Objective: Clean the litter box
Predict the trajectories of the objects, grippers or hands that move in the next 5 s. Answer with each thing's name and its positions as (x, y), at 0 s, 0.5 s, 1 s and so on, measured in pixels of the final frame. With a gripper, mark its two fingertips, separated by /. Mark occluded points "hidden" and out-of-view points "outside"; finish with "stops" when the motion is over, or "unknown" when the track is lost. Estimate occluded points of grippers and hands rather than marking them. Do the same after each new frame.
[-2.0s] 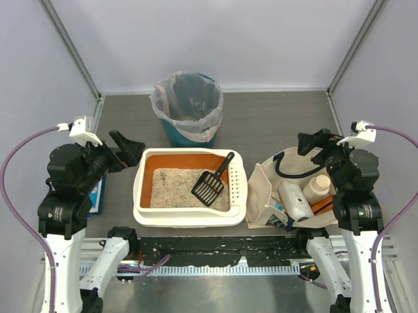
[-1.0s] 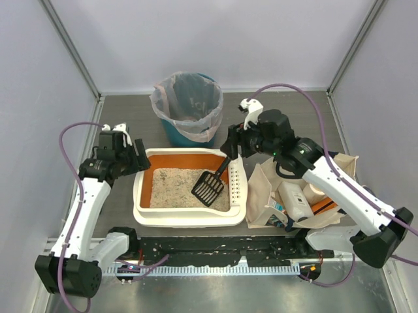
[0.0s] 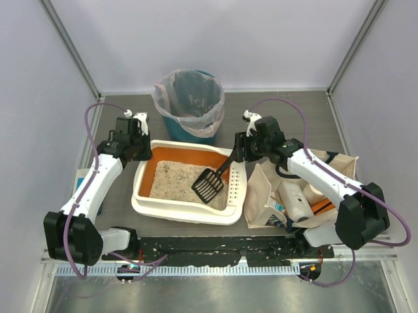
black slotted litter scoop: (212, 181) (212, 182) (214, 182) (217, 181) (220, 178) (223, 175) (225, 175) (225, 181) (217, 185) (210, 186) (208, 186)
robot's left gripper: (149, 155)/(152, 155) (148, 154)/(151, 154) (147, 155)/(150, 155) (137, 153)/(155, 154) (140, 142)/(165, 147) (201, 149)/(218, 162) (224, 151)/(236, 163) (232, 164)/(234, 166) (223, 165)/(224, 168) (220, 177)/(222, 181) (219, 177)/(220, 181)
robot's right gripper: (231, 158)/(242, 156) (230, 156)/(237, 155) (231, 155)/(234, 155) (232, 155)/(233, 155) (231, 150)/(233, 150) (231, 145)/(232, 145) (232, 147)/(233, 147) (234, 150)/(235, 150) (231, 156)/(239, 154) (225, 168)/(234, 165) (219, 173)/(229, 170)

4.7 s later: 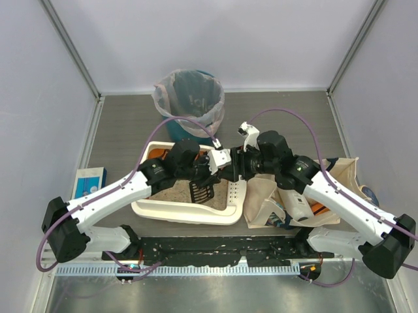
black slotted litter scoop: (208, 186) (208, 186) (207, 186) (212, 177) (219, 169) (220, 169) (218, 159) (217, 163) (218, 170) (222, 167) (221, 168)
robot's left gripper: (219, 176)/(220, 180) (219, 178)/(220, 182) (219, 178)/(220, 182) (214, 165)/(224, 186) (184, 140)/(204, 151) (134, 152)/(158, 149) (132, 157)/(156, 152) (137, 169)/(149, 166) (142, 173)/(146, 173) stops
robot's right gripper: (219, 176)/(229, 172) (221, 170)/(233, 166) (218, 173)/(225, 171) (225, 170)/(228, 169) (238, 161)/(241, 161) (234, 158)/(237, 158) (230, 143)/(233, 143) (225, 146)/(228, 146) (227, 155)/(230, 155) (230, 151)/(233, 151) (226, 152)/(229, 152)

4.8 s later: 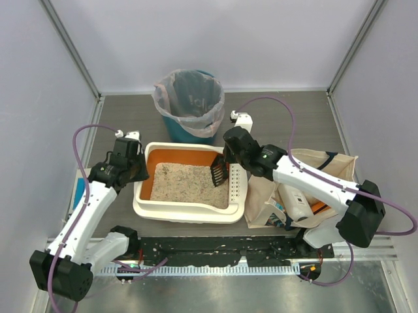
black slotted litter scoop: (221, 168) (218, 168) (211, 170) (201, 172) (194, 176) (193, 178) (202, 181) (204, 175) (207, 166) (207, 166) (205, 169)
small pale litter clump: hidden hidden hidden hidden hidden hidden (194, 185) (191, 179) (192, 168) (193, 168) (193, 172)
robot's left gripper: (143, 174)/(147, 173) (143, 174)/(147, 173) (143, 174)/(147, 173) (143, 174)/(147, 173) (141, 176)/(146, 175) (138, 179)/(147, 177) (128, 160)/(151, 158) (132, 145)/(156, 144) (122, 149)/(147, 147) (118, 148)/(144, 145) (118, 148)/(144, 146)
robot's right gripper: (226, 152)/(229, 151) (226, 152)/(229, 152) (220, 154)/(223, 154) (212, 158)/(215, 158) (203, 163)/(206, 164) (205, 166)/(208, 167) (222, 167)/(224, 168) (229, 162)/(230, 163) (235, 158)/(237, 159) stops

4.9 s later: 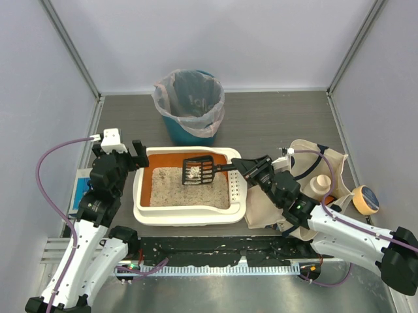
black slotted litter scoop: (205, 170) (205, 168) (205, 169) (203, 172) (203, 171) (202, 169) (202, 168) (199, 158) (199, 135) (201, 108) (208, 93)
small pale litter clump: (193, 172) (192, 171) (193, 172) (191, 175) (191, 173) (191, 172) (191, 171) (188, 161) (186, 137) (190, 114) (198, 101)
robot's right gripper: (233, 159)/(234, 161) (234, 159)/(235, 160) (233, 160)/(234, 161) (232, 160)/(233, 161) (232, 159)/(232, 161) (233, 158)/(234, 159) (233, 156)/(233, 157) (231, 146)/(232, 147) (230, 124)/(231, 126) (238, 96)/(239, 98) (238, 88)/(240, 90)

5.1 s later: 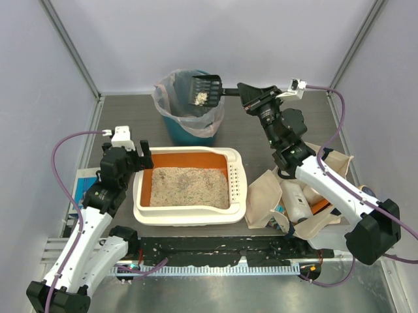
black slotted litter scoop: (211, 91) (206, 94) (204, 99) (202, 104) (202, 106) (208, 112) (216, 119) (220, 157) (219, 170) (215, 164) (211, 170)
small pale litter clump: (201, 98) (195, 106) hidden hidden hidden hidden hidden hidden hidden hidden hidden
robot's left gripper: (125, 152)/(149, 151) (125, 153)/(149, 151) (125, 153)/(149, 151) (125, 153)/(149, 151) (125, 153)/(150, 151) (126, 153)/(149, 152) (130, 154)/(149, 153) (133, 155)/(149, 154) (134, 155)/(150, 154) (130, 152)/(148, 152) (131, 168)/(147, 164)
robot's right gripper: (239, 85)/(241, 86) (225, 81)/(228, 81) (215, 89)/(218, 87) (210, 102)/(213, 99) (214, 107)/(217, 104) (225, 97)/(229, 94) (247, 115)/(250, 113) (239, 147)/(242, 146) (235, 155)/(238, 154) (232, 150)/(235, 150) (221, 152)/(224, 152)

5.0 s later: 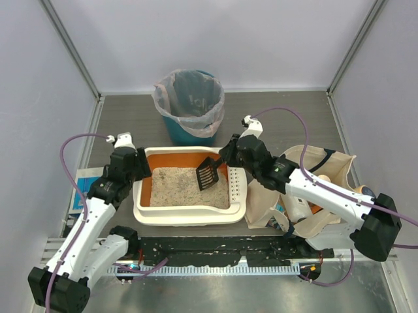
black slotted litter scoop: (210, 171) (208, 171) (197, 172) (184, 172) (173, 174) (174, 177) (178, 180) (180, 182) (177, 180) (186, 176) (194, 172)
robot's left gripper: (131, 169)/(147, 165) (141, 174)/(147, 173) (142, 175)/(147, 174) (143, 173)/(148, 172) (143, 173)/(147, 172) (143, 173)/(148, 172) (146, 175)/(151, 174) (146, 176)/(154, 174) (143, 174)/(159, 171) (138, 171)/(155, 167) (135, 157)/(154, 153)
robot's right gripper: (221, 153)/(224, 153) (219, 154)/(222, 155) (209, 154)/(211, 154) (195, 154)/(198, 155) (185, 158)/(188, 158) (189, 162)/(191, 163) (196, 168)/(198, 169) (198, 169)/(200, 169) (198, 165)/(200, 166) (207, 159)/(209, 160) (221, 158)/(222, 159)

